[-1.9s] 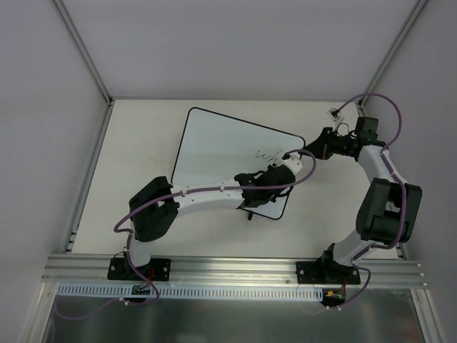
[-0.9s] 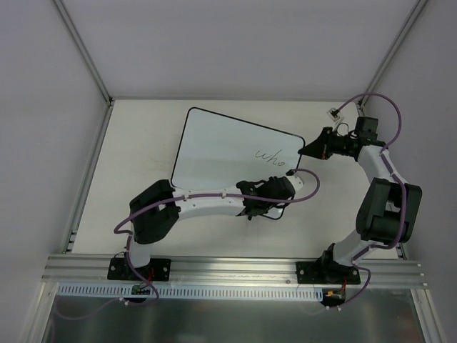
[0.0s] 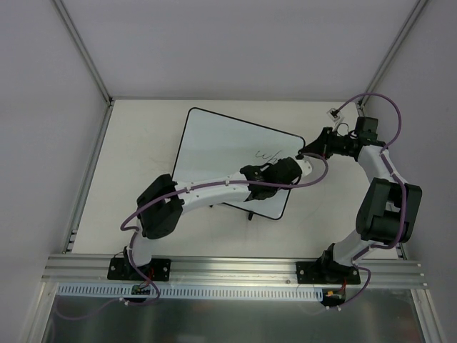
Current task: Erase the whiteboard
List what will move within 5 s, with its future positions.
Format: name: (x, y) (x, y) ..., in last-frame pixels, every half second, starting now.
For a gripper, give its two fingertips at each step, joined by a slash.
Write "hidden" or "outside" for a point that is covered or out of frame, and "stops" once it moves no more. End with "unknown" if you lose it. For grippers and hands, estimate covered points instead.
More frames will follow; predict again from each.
robot's left gripper: (271, 175)/(274, 180) (275, 194)/(277, 199) (252, 152)/(256, 156) (241, 131)/(246, 134) (277, 161)/(280, 165) (274, 160)/(278, 164) (244, 131)/(249, 134) (276, 150)/(280, 155) (282, 167)/(285, 172) (237, 129)/(241, 132) (219, 123)/(224, 125)

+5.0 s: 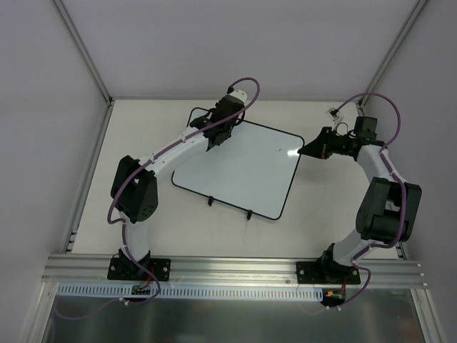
robot's left gripper: (219, 123)/(224, 125) (264, 143)/(267, 147) (274, 144)/(277, 148) (273, 138)/(276, 143) (277, 162)/(281, 167) (236, 161)/(241, 163) (250, 182)/(255, 184) (263, 188)/(268, 191) (215, 145)/(221, 146) (153, 150)/(159, 150) (141, 160)/(147, 159)

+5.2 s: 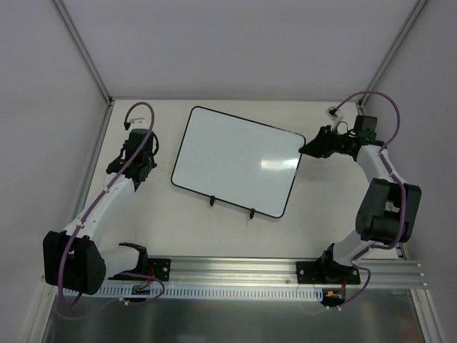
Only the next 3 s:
red bone-shaped eraser: hidden hidden hidden (145, 166) (146, 155) (150, 158) (150, 158)
robot's left gripper: (139, 160)/(145, 159) (137, 160)/(143, 159) (137, 161)/(143, 160) (142, 163)/(147, 162) (139, 154)/(152, 151) (125, 140)/(150, 133) (74, 112)/(110, 103)
robot's right gripper: (300, 150)/(303, 149) (300, 149)/(304, 147) (298, 150)/(309, 145) (311, 142)/(333, 136) (326, 152)/(354, 149) (332, 153)/(362, 152) (366, 132)/(408, 132)

